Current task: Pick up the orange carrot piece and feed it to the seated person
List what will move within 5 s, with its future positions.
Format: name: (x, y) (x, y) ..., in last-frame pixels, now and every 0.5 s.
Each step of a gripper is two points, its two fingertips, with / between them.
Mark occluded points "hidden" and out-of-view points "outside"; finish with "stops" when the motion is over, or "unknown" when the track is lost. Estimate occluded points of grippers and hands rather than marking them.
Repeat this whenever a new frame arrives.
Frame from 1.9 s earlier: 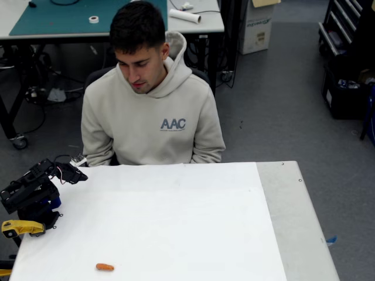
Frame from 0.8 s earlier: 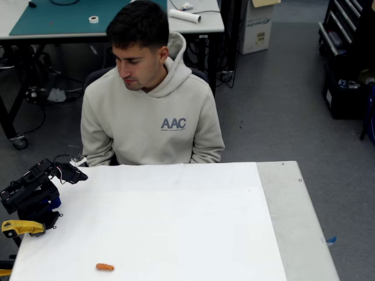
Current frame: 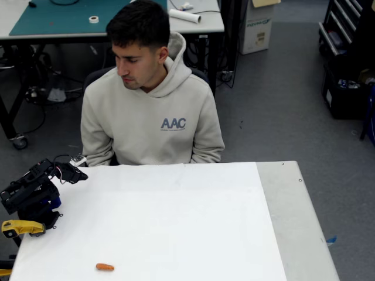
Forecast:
gripper: (88, 178)/(88, 178) (88, 178)/(88, 178) (88, 178)/(88, 178) (88, 178)/(88, 178) (89, 178)/(89, 178) (99, 178)/(99, 178) (108, 198)/(108, 198) (112, 217)/(112, 217) (109, 240)/(109, 240) (104, 257)/(104, 257) (104, 258)/(104, 258)

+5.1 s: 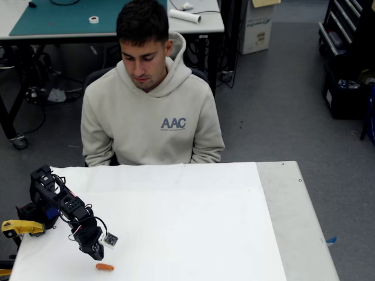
orange carrot piece: (105, 267) (105, 267) (105, 269) (105, 270) (105, 268) (108, 261) (113, 252) stops
gripper: (104, 258)/(103, 259) (106, 264)/(101, 271) (106, 267)/(101, 274) (107, 269)/(102, 276) (107, 269)/(102, 276) (109, 264)/(105, 271) (113, 255)/(109, 262) (118, 246)/(114, 253) (113, 245)/(109, 252) (110, 246)/(105, 253) (110, 249)/(106, 255)

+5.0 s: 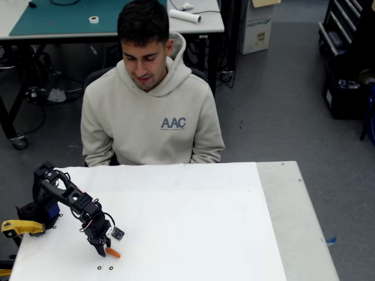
orange carrot piece: (113, 252) (113, 252) (117, 238) (126, 202) (135, 167) (143, 132) (143, 100) (138, 93) (132, 88) (137, 93) (137, 92)
gripper: (110, 249)/(106, 255) (110, 248)/(108, 251) (113, 245)/(111, 248) (124, 207)/(123, 209) (139, 163)/(140, 164) (152, 135)/(153, 133) (147, 104)/(147, 102) (143, 98)/(143, 96) (138, 93)/(138, 90) (141, 97)/(141, 95) (140, 96)/(140, 94)

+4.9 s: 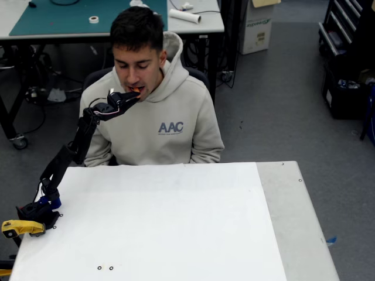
orange carrot piece: (137, 93) (138, 90) (139, 87) (139, 86) stops
gripper: (141, 96)/(141, 94) (140, 92)/(140, 87) (141, 88)/(140, 82) (157, 105)/(155, 99) (163, 121)/(162, 119) (175, 142)/(175, 142) (162, 157)/(162, 157) (123, 183)/(123, 183) (102, 187)/(102, 187) (98, 174)/(98, 174) (95, 168)/(95, 168)

